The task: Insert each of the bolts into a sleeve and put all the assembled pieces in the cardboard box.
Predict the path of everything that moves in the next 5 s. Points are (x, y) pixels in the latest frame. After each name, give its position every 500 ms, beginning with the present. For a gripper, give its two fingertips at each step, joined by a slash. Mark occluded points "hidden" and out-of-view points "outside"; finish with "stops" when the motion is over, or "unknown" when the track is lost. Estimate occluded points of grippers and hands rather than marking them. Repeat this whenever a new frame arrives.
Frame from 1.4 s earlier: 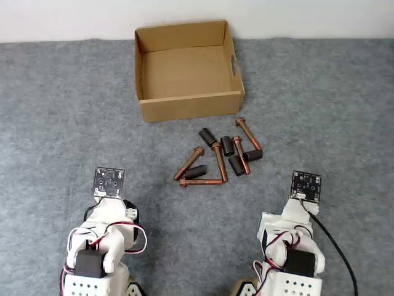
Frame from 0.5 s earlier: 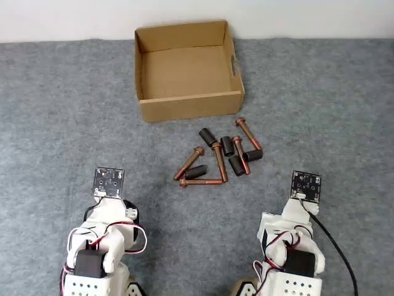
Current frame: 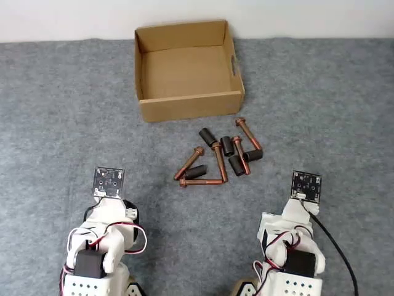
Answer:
right gripper: (292, 216)/(287, 215) (293, 206)/(287, 206) (293, 195)/(288, 196) (294, 185)/(289, 186) (282, 150)/(277, 155) (259, 147)/(256, 163) (250, 148)/(250, 168) (259, 151)/(258, 166) (260, 152)/(259, 165) (265, 157)/(259, 168) (298, 172)/(288, 175)

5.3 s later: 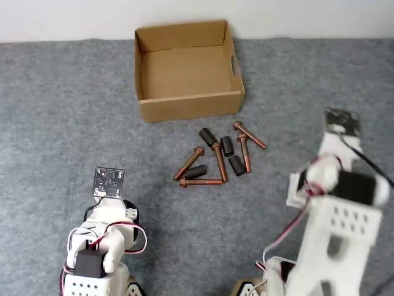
black sleeve: hidden hidden hidden hidden hidden hidden hidden hidden hidden (228, 192) (205, 197)
copper bolt: (189, 163) (189, 163) (189, 163) (189, 163) (189, 163) (190, 161) (191, 158) (184, 152) (177, 146) (180, 150) (193, 164)
left gripper: (118, 201)/(123, 201) (119, 185)/(125, 185) (129, 165)/(135, 167) (167, 148)/(178, 155) (187, 149)/(202, 158) (190, 152)/(201, 160) (191, 150)/(198, 155) (181, 142)/(189, 146) (170, 134)/(180, 136) (169, 136)/(181, 137) (180, 150)/(194, 152)
right gripper: (318, 181)/(306, 178) (326, 196)/(314, 192) (331, 205)/(319, 201) (331, 205)/(319, 201) (331, 205)/(319, 201) (331, 205)/(320, 201) (332, 205)/(320, 201) (300, 198)/(286, 197) (268, 191)/(252, 192) (235, 189)/(218, 194) (212, 192)/(195, 200)

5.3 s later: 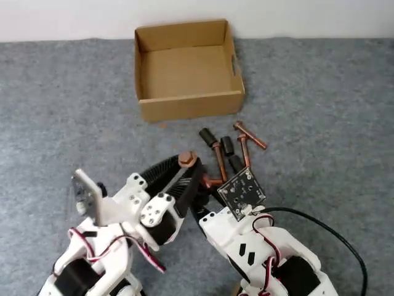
black sleeve: (203, 197) (202, 196) (200, 196) (198, 198) (198, 200) (219, 171) hidden hidden hidden hidden hidden
copper bolt: (196, 170) (191, 176) (191, 178) (198, 189) (202, 195) (220, 166) (213, 86) hidden hidden hidden hidden
left gripper: (184, 157)/(198, 160) (179, 162)/(193, 165) (181, 164)/(196, 170) (187, 178)/(206, 194) (180, 185)/(206, 208) (113, 164)/(118, 165) (113, 184)/(118, 184) stops
right gripper: (210, 191)/(193, 200) (209, 190)/(192, 200) (208, 190)/(191, 200) (207, 190)/(190, 200) (207, 191)/(190, 200) (225, 165)/(207, 171) (220, 88)/(207, 92) (219, 84)/(204, 88) (217, 80)/(202, 84) (219, 83)/(204, 88) (226, 97)/(212, 105)

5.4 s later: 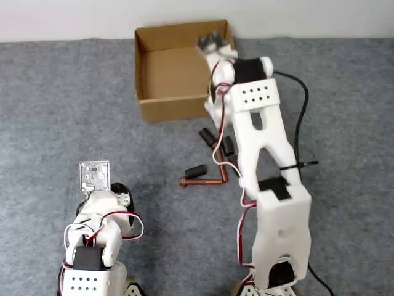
black sleeve: (236, 165) (236, 165) (235, 165) (239, 159) hidden hidden hidden (324, 207) (324, 207) (324, 207) (314, 204)
copper bolt: (220, 162) (220, 162) (220, 162) (220, 162) (220, 162) (220, 162) (220, 162) (219, 162) (216, 162) (214, 162) (204, 159)
copper bolt: (201, 182) (201, 182) (201, 182) (201, 182) (201, 182) (201, 182) (201, 182) (199, 182) (193, 182) (188, 182) (186, 183)
left gripper: (111, 184)/(117, 184) (111, 184)/(117, 184) (111, 184)/(117, 184) (117, 184)/(122, 184) (130, 177)/(135, 177) (154, 166)/(163, 167) (184, 154)/(199, 157) (203, 147)/(221, 151) (207, 148)/(219, 151) (210, 149)/(218, 151) (201, 144)/(209, 146)
right gripper: (231, 107)/(218, 118) (235, 145)/(229, 168) (237, 155)/(229, 169) (242, 152)/(232, 162) (266, 152)/(255, 157) (294, 171)/(281, 171) (315, 196)/(301, 193) (328, 211)/(313, 206) (328, 211)/(313, 206) (328, 210)/(313, 206) (319, 207)/(302, 203)

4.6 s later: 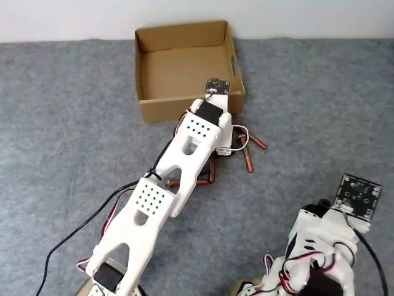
black sleeve: (324, 207) (312, 203) (277, 202) (237, 203) (197, 203) (193, 204) (194, 205) (192, 206) (200, 204) (217, 184) (231, 166)
copper bolt: (213, 162) (201, 158) (192, 160) (183, 163) (174, 166) (179, 173) (184, 178) (188, 197) (200, 199) (219, 179) (228, 136)
left gripper: (211, 149)/(218, 151) (199, 143)/(207, 145) (187, 146)/(196, 147) (175, 150)/(186, 152) (163, 155)/(176, 156) (168, 160)/(181, 162) (174, 166)/(187, 168) (181, 192)/(194, 195) (167, 189)/(196, 209) (138, 182)/(163, 190) (118, 186)/(124, 186)
right gripper: (328, 210)/(313, 206) (317, 206)/(300, 202) (283, 203)/(267, 203) (244, 201)/(228, 205) (205, 199)/(190, 207) (201, 199)/(185, 208) (201, 200)/(186, 209) (199, 200)/(185, 210) (207, 196)/(192, 205) (225, 179)/(208, 184) (234, 139)/(218, 143)

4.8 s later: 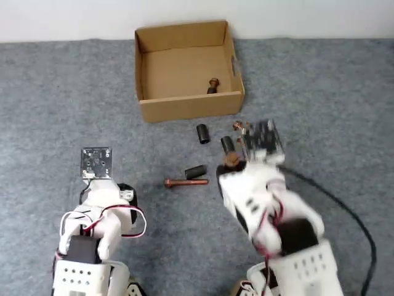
copper bolt: (232, 161) (221, 98) (207, 62) (200, 64) (188, 76) (188, 80) hidden hidden hidden hidden hidden
right gripper: (239, 164)/(221, 168) (228, 101)/(213, 105) (215, 65)/(201, 70) (207, 67)/(194, 71) (196, 78)/(183, 82) (198, 82)/(183, 87) (201, 85)/(182, 91) (205, 105)/(189, 111) (208, 119)/(194, 125) (207, 110)/(192, 115) (205, 102)/(191, 106)

